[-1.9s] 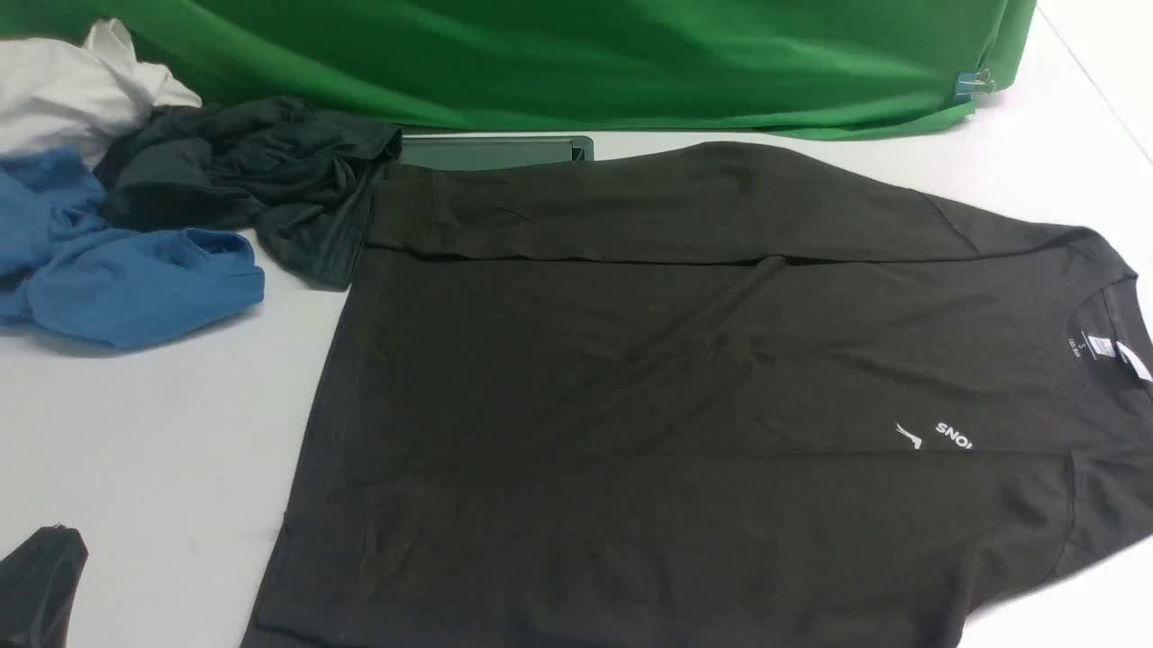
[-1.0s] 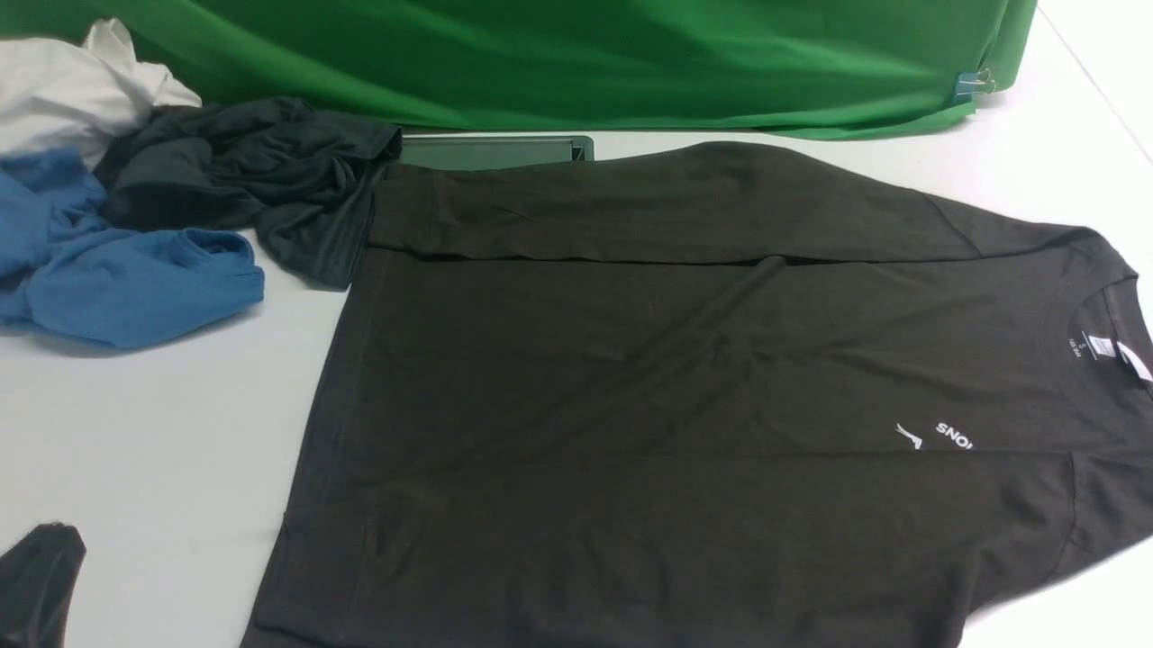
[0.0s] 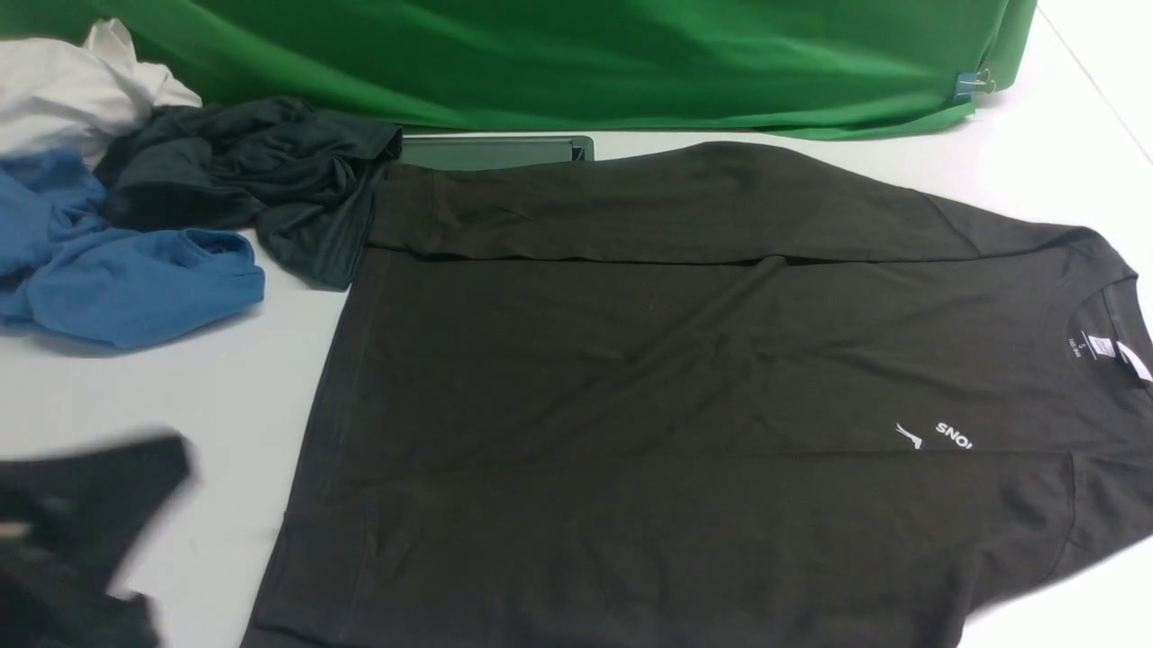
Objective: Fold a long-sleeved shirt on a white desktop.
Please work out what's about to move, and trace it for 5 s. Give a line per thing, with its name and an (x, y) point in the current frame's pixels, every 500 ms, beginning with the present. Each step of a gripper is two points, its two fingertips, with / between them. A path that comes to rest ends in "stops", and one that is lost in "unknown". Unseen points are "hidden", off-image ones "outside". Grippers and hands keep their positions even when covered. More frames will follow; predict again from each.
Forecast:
robot's left gripper: (161, 450)/(167, 451) (358, 538)/(361, 542) (423, 562)/(426, 567) (355, 469)/(374, 494) (347, 473)/(367, 510) (374, 519)/(375, 523) (368, 429)/(370, 433) (372, 303)/(375, 306) (387, 274)/(390, 277) (368, 275)/(380, 289) (361, 200)/(382, 218)
robot's right gripper: outside outside outside outside outside outside outside/(1151, 627) outside/(1151, 583) (1112, 606)/(1129, 543) (1098, 596)/(1117, 540) (1069, 554)/(1108, 523)

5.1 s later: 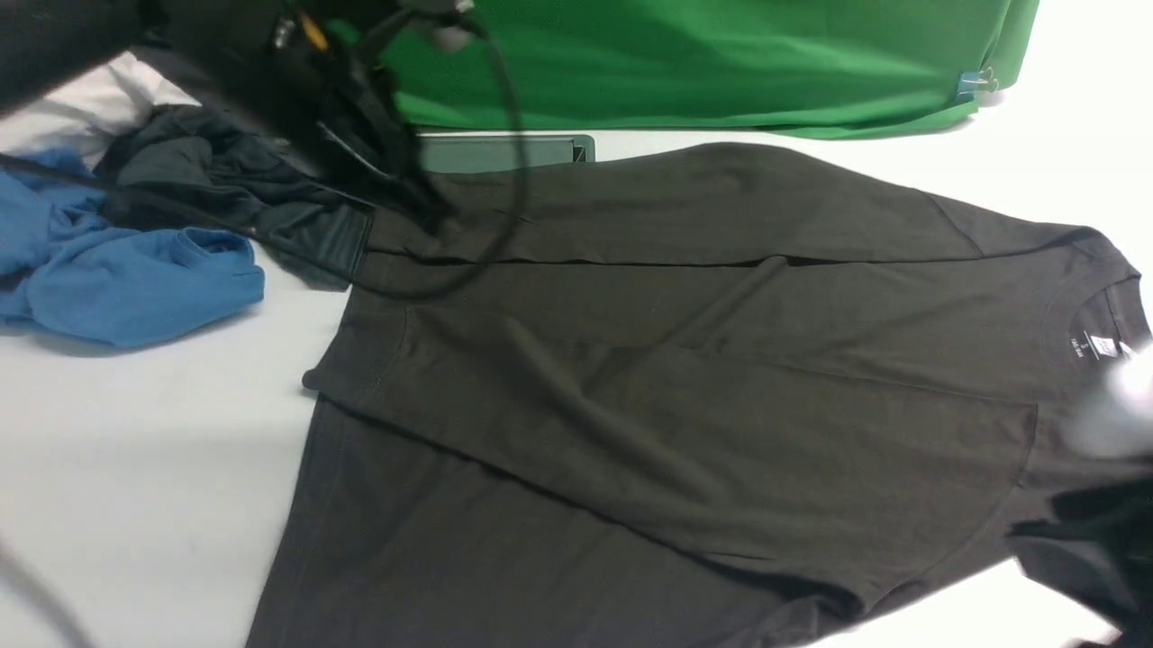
dark grey long-sleeved shirt: (692, 400) (692, 400) (692, 400) (695, 403) (710, 423) (723, 440) stops
robot's left gripper: (412, 195)/(417, 199) (448, 557)/(449, 559) (436, 586)/(438, 589) (437, 585)/(438, 588) (406, 601)/(407, 604) (414, 341)/(416, 343) (433, 259)/(440, 274) (462, 238)/(462, 285) (465, 233)/(465, 244) (481, 252)/(479, 290) (481, 239)/(481, 259)
robot's right gripper: (1031, 544)/(1071, 515) (1128, 455)/outside (1040, 495)/(1121, 525) (1029, 514)/(1057, 521) (1102, 612)/(1111, 613) (1100, 569)/outside (1121, 445)/outside (1108, 438)/(1150, 432) (1108, 438)/(1150, 432) (1103, 432)/(1145, 426) (1050, 350)/(1088, 343)

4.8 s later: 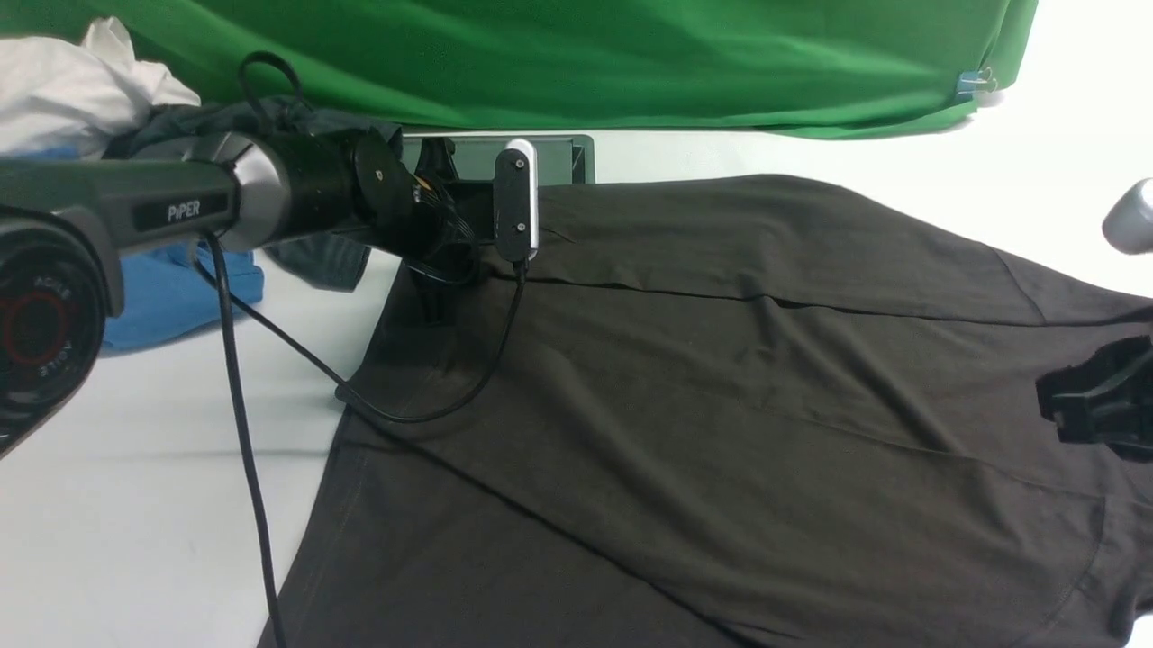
robot's left gripper: (481, 234)/(481, 270) (481, 258)/(482, 260) (484, 287)/(484, 289) (466, 244)/(466, 246) (425, 327)/(426, 329) (408, 432)/(424, 485) (394, 345)/(396, 347) (335, 437)/(337, 439) (336, 428)/(338, 430) (337, 423)/(339, 426) (339, 417)/(341, 419)
robot's right gripper: (1050, 394)/(1088, 388) (1063, 291)/(1103, 284) (1077, 297)/(1112, 290) (1079, 316)/(1114, 308) (1079, 316)/(1115, 308) (1051, 335)/(1099, 328) (931, 335)/(987, 339) (880, 308)/(938, 319) (904, 323)/(918, 323) (952, 307)/(956, 307) (909, 311)/(971, 317)

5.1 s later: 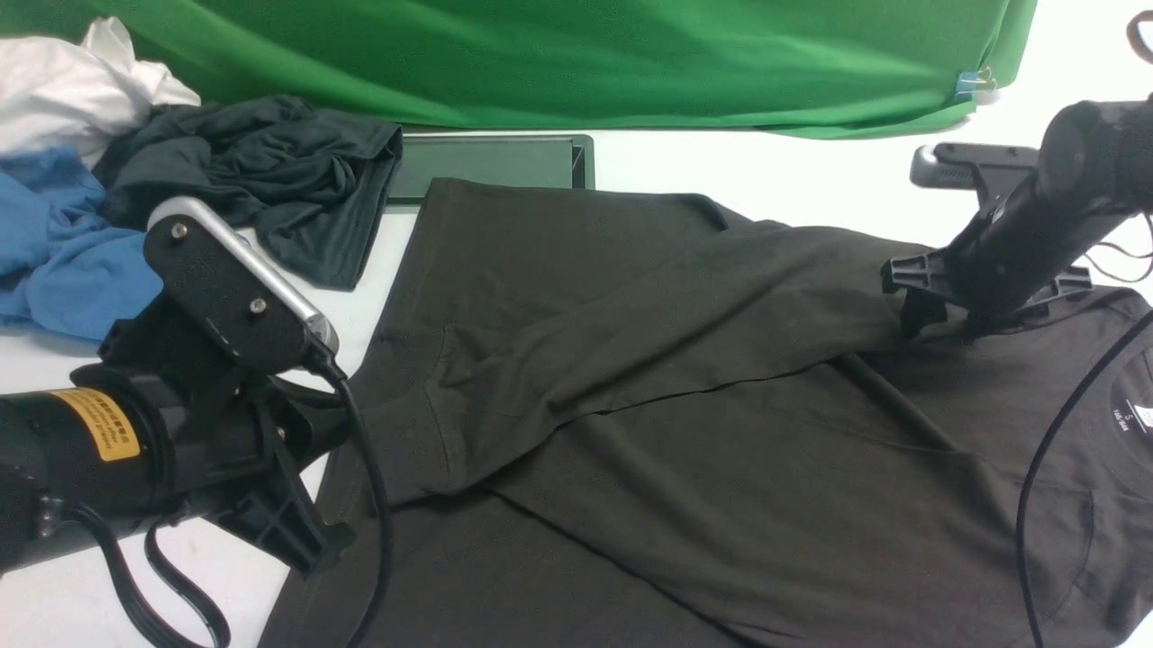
robot's left gripper: (339, 417)/(341, 419) (340, 417)/(342, 419) (340, 417)/(342, 419) (340, 417)/(342, 419) (340, 417)/(342, 419) (336, 436)/(338, 439) outside outside outside outside outside
robot's right gripper: (904, 324)/(965, 329) (912, 333)/(936, 334) (908, 329)/(933, 330) (914, 324)/(924, 325) (951, 310)/(956, 310) (961, 324)/(993, 323) (993, 345)/(1035, 336) (954, 391)/(994, 368) (958, 397)/(997, 373) (1072, 458)/(1125, 447) (1135, 594)/outside

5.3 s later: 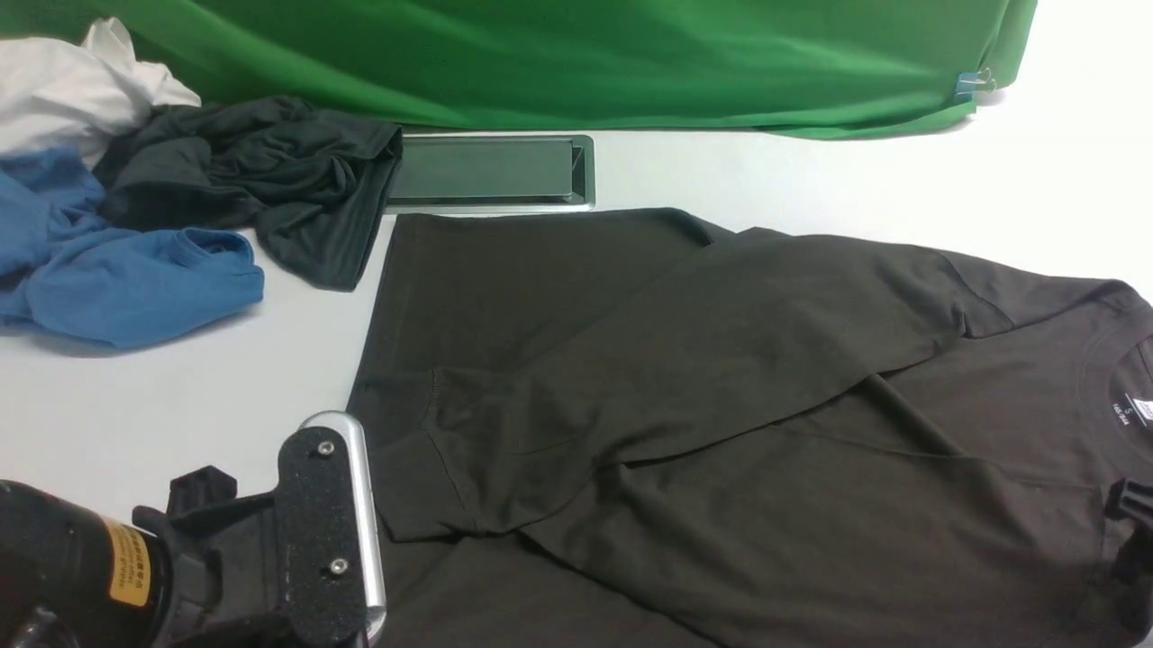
dark grey long-sleeved shirt: (726, 457) (726, 461) (735, 482) (728, 439) (719, 407) (711, 378) (711, 362) (710, 345) stops
robot's left gripper: outside outside (317, 621)/(319, 630) (336, 447)/(339, 453) (323, 358)/(327, 363) (349, 278)/(352, 282) (331, 255)/(335, 258) (356, 238)/(360, 241) (334, 178)/(364, 200) (478, 262)/(480, 263) (494, 304)/(495, 305)
robot's right gripper: (1127, 564)/outside (1139, 587)/(1149, 591) outside outside (1117, 357)/(1126, 358) (1106, 323)/(1113, 325) (1092, 274)/(1099, 277) (1055, 271)/(1097, 285) (981, 220)/(996, 218) (815, 310)/(847, 270) (810, 281)/(823, 258)

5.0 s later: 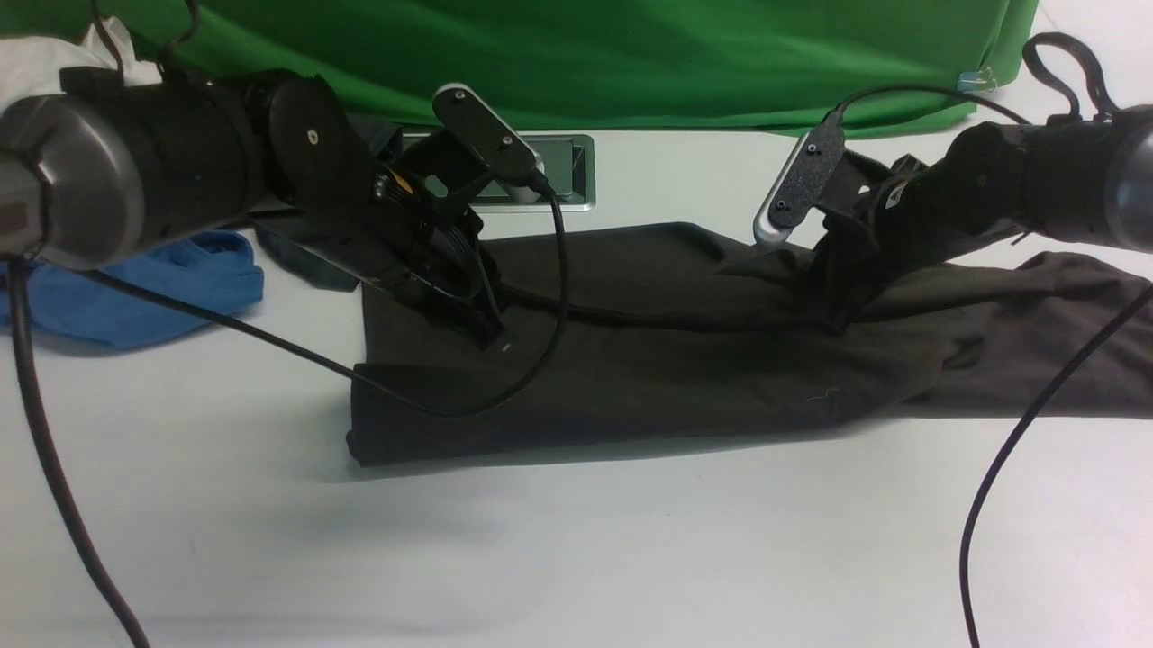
robot's left gripper: (494, 304)/(495, 305) (486, 307)/(487, 308) (483, 298)/(485, 299) (483, 298)/(484, 300) (483, 298)/(484, 300) (477, 301)/(478, 303) (426, 265)/(428, 267) (389, 245)/(415, 270) (398, 273)/(409, 285) (389, 218)/(390, 220) (388, 250)/(419, 277)
robot's right gripper: (810, 281)/(823, 258) (824, 253)/(828, 247) (813, 323)/(831, 272) (815, 290)/(823, 270) (822, 245)/(825, 240) (828, 201)/(851, 171) (865, 164)/(879, 156) (837, 274)/(840, 272) (829, 277)/(832, 275) stops

